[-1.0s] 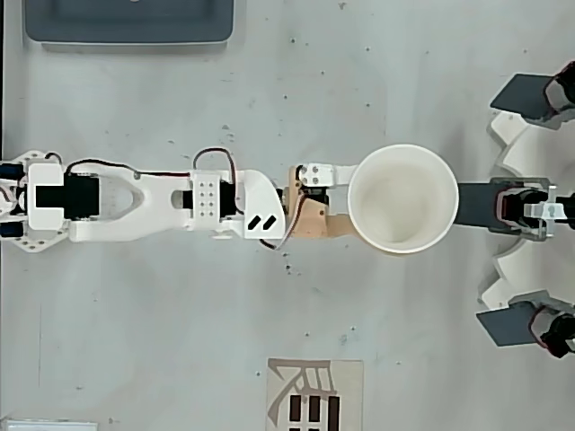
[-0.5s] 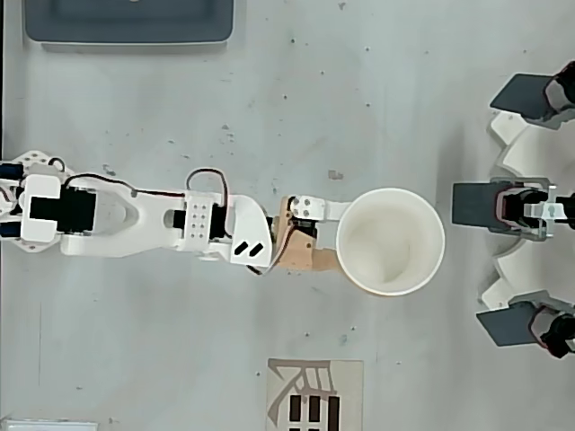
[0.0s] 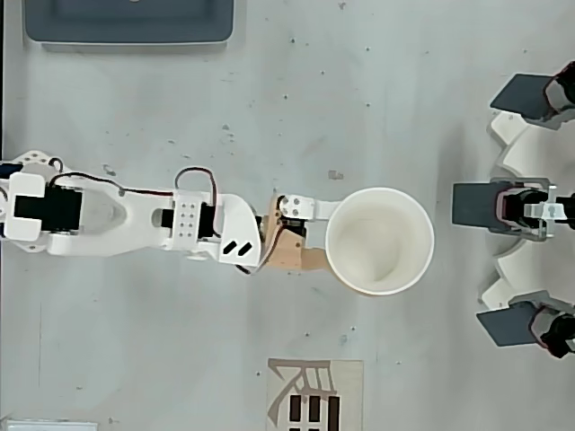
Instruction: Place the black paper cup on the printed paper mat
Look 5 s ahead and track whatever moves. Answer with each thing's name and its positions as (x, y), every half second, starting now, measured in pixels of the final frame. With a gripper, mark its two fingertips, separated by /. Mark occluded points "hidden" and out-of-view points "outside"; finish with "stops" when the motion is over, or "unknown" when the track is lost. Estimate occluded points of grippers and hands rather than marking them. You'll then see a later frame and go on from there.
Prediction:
black paper cup with white interior: (378, 241) (332, 237) (288, 234) (252, 258) (225, 310) (235, 366) (266, 407) (292, 426) (308, 429) (310, 428) (311, 425)
gripper: (378, 247)/(378, 244) (337, 244)/(338, 241) (298, 240)/(298, 236) (263, 259)/(264, 254) (236, 310)/(238, 305) (246, 364)/(249, 359) (278, 406)/(282, 402) outside outside outside outside

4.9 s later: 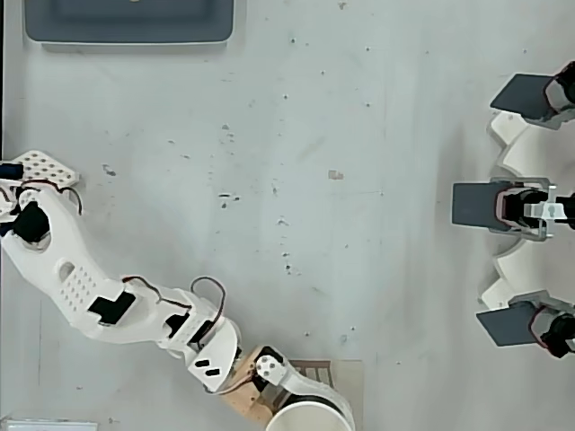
gripper: outside outside/(328, 424) outside/(345, 407) outside/(315, 394) (241, 428)/(283, 381) (237, 396)/(258, 367) (279, 307)/(284, 290) (310, 221)/(311, 204) (354, 217)/(354, 202) (378, 225)/(378, 212) (398, 225)/(398, 214)

